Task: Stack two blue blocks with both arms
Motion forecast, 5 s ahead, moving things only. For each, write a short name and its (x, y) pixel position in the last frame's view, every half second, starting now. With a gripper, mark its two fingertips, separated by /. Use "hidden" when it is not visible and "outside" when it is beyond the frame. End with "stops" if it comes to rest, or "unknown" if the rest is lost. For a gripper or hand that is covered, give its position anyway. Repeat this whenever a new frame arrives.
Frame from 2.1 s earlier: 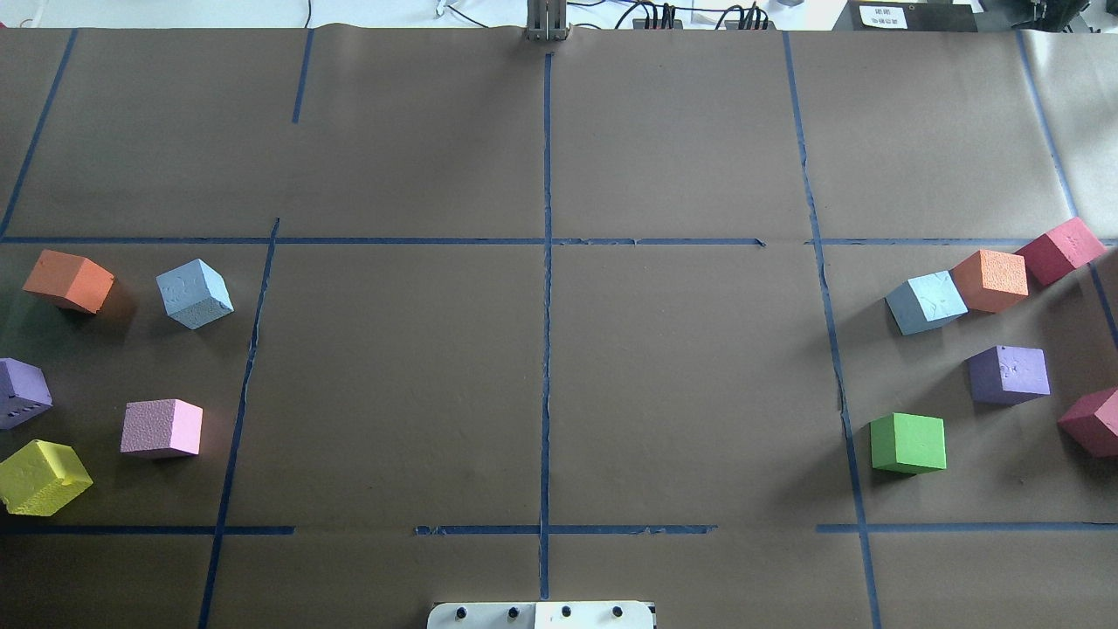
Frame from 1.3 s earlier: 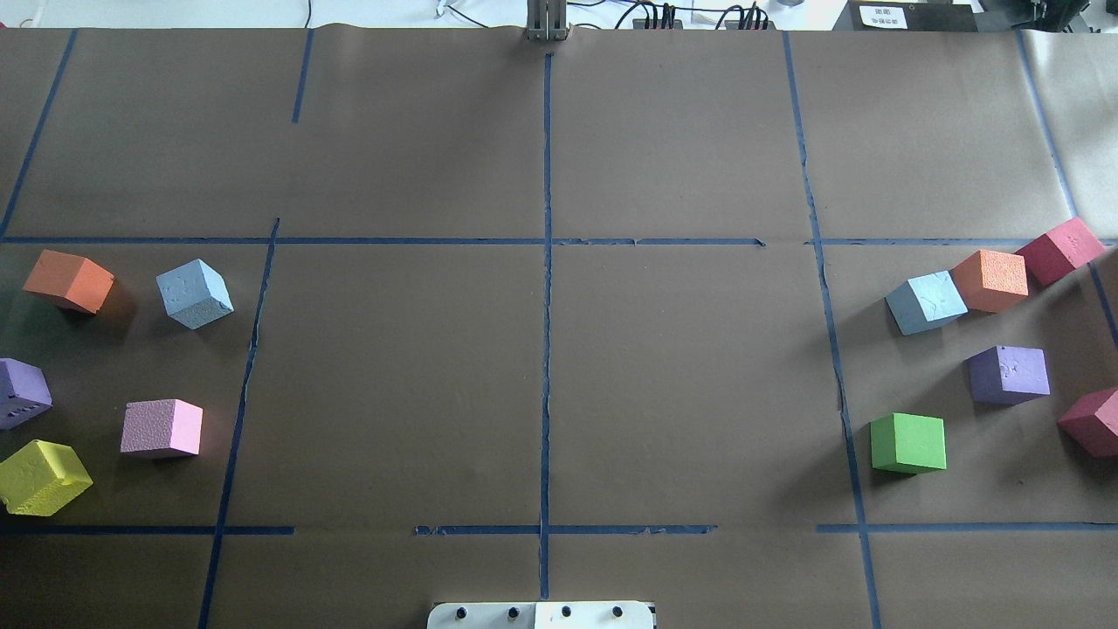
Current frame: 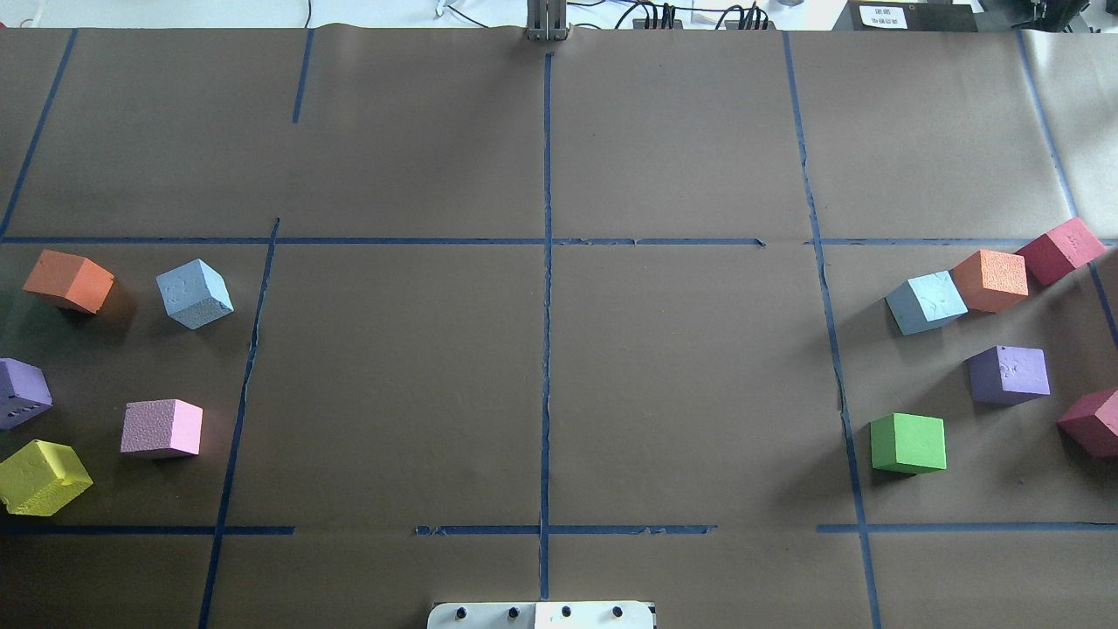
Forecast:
light blue block: (926, 302) (926, 302) (926, 302) (926, 302) (926, 302) (926, 302) (926, 302) (926, 302) (926, 302) (922, 285) (836, 258)
robot's right gripper: outside outside (1023, 207)/(1090, 205) (956, 248)/(1021, 242) (918, 278)/(980, 270) (905, 294)/(966, 284) (901, 302)/(962, 292) (900, 306)/(960, 296) (896, 306)/(953, 296) (908, 288)/(945, 282) (836, 239)/(878, 234)

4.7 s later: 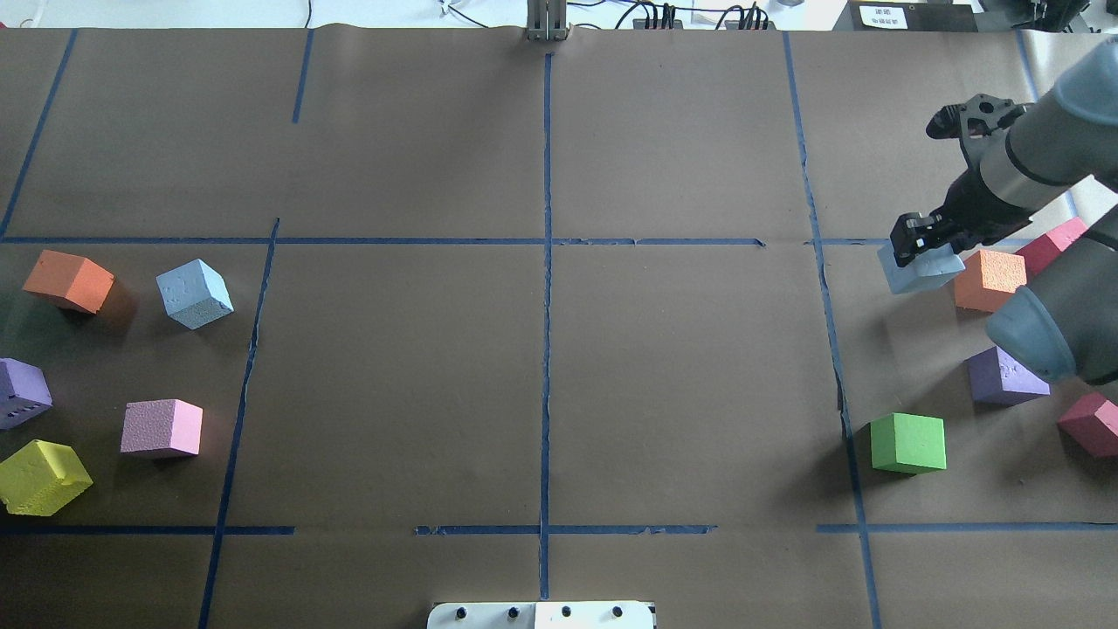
light blue block: (919, 262) (758, 254) (599, 273) (563, 294) (548, 304) stops
robot's left gripper: outside outside outside outside outside outside outside outside outside outside (23, 240)/(108, 225)
robot's right gripper: (894, 260)/(933, 255) (744, 246)/(786, 244) (577, 269)/(615, 270) (543, 289)/(580, 291) (527, 301)/(563, 305) (520, 305)/(568, 311) (495, 283)/(561, 292) (512, 247)/(588, 259) (625, 190)/(712, 199) (816, 137)/(904, 135) (975, 119)/(1059, 105)

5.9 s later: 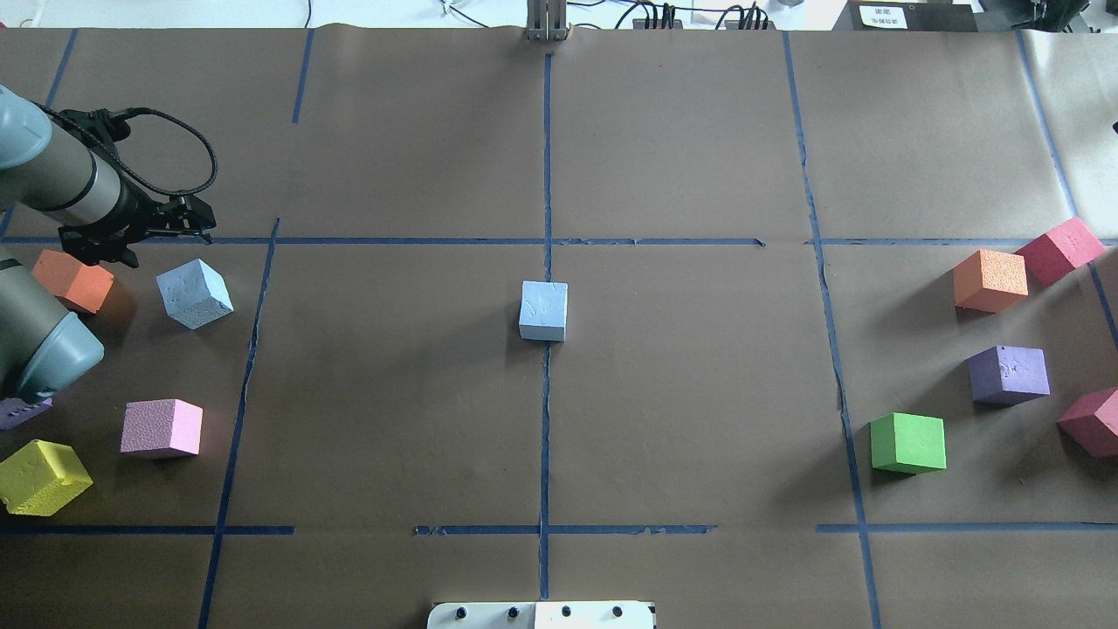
light blue block: (194, 294) (194, 294) (194, 294) (196, 295) (199, 296) (198, 281) (259, 266) (406, 252) (508, 266) (544, 283) (549, 289)
robot's left gripper: (137, 261)/(206, 241) (153, 286)/(220, 267) (158, 300)/(225, 280) (161, 308)/(224, 290) (180, 308)/(222, 296) (182, 298)/(223, 287) (215, 263)/(262, 258) (373, 252)/(417, 253) (487, 268)/(528, 272) (528, 285)/(567, 289) (527, 295)/(565, 299)

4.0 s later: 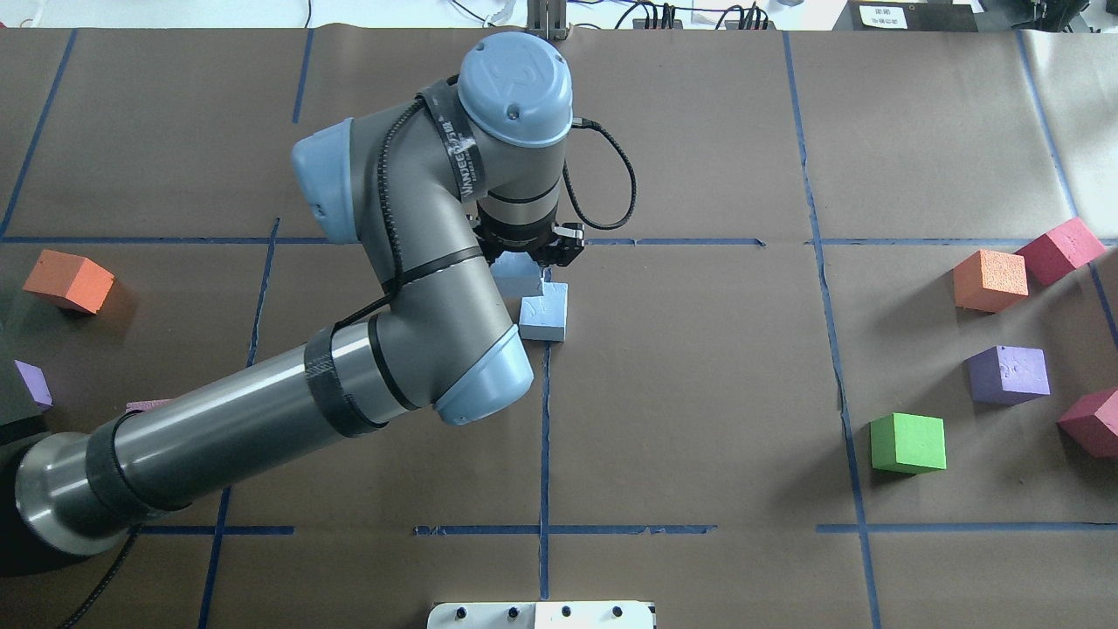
light blue block: (515, 267) (547, 285) stops
robot's left gripper: (494, 269)/(534, 273) (529, 287)/(568, 291) (527, 295)/(565, 299) (526, 294)/(564, 298) (522, 293)/(560, 298) (508, 286)/(575, 293) (500, 264)/(572, 269) (423, 244)/(508, 248) (201, 204)/(288, 214) outside/(25, 163) outside

